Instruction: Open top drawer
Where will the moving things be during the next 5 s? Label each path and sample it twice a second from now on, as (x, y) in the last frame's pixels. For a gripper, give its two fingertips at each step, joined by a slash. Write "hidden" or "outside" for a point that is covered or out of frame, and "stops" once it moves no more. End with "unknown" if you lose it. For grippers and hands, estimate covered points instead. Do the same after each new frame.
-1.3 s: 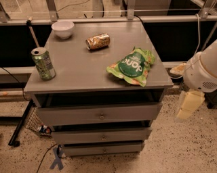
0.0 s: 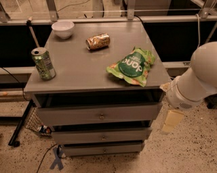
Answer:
robot gripper: (160, 87)/(163, 133) (152, 92)/(155, 136) (147, 94)/(150, 137) (144, 94)/(148, 137) (138, 95)/(145, 137) (134, 96)/(140, 135) (129, 96)/(135, 132) (129, 97)/(133, 128) (129, 99)/(131, 125) (129, 101)/(130, 121) (129, 102)/(130, 116)

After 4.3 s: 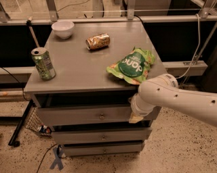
grey wooden drawer: (99, 108) (99, 109) (99, 109) (99, 111) (99, 111) (99, 112) (99, 114) (99, 115) (99, 116) (99, 117) (99, 118)
robot gripper: (129, 100)/(130, 122) (129, 102)/(130, 118) (129, 102)/(130, 116) (129, 104)/(130, 118) (129, 105)/(130, 119) (130, 107)/(130, 121) (130, 110)/(131, 124) (130, 112)/(131, 126) (130, 113)/(131, 127) (130, 115)/(131, 130) (130, 117)/(132, 132)

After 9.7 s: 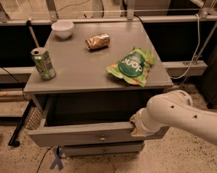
grey wooden drawer: (99, 119) (99, 120) (99, 120) (99, 120) (99, 122) (99, 124) (99, 125) (99, 126) (99, 129) (99, 131) (99, 133)
robot gripper: (130, 120)/(131, 134) (129, 114)/(135, 148) (129, 118)/(133, 144) (129, 121)/(132, 139) (130, 124)/(131, 139) (130, 127)/(132, 143) (131, 130)/(132, 147) (131, 132)/(132, 149) (131, 138)/(133, 155) (132, 142)/(133, 159) (132, 144)/(134, 162)

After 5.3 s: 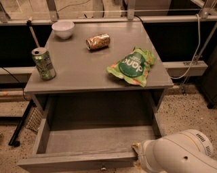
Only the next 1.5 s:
robot gripper: (132, 146)/(134, 164) (132, 146)/(134, 165) (133, 138)/(137, 169) (133, 130)/(141, 172)

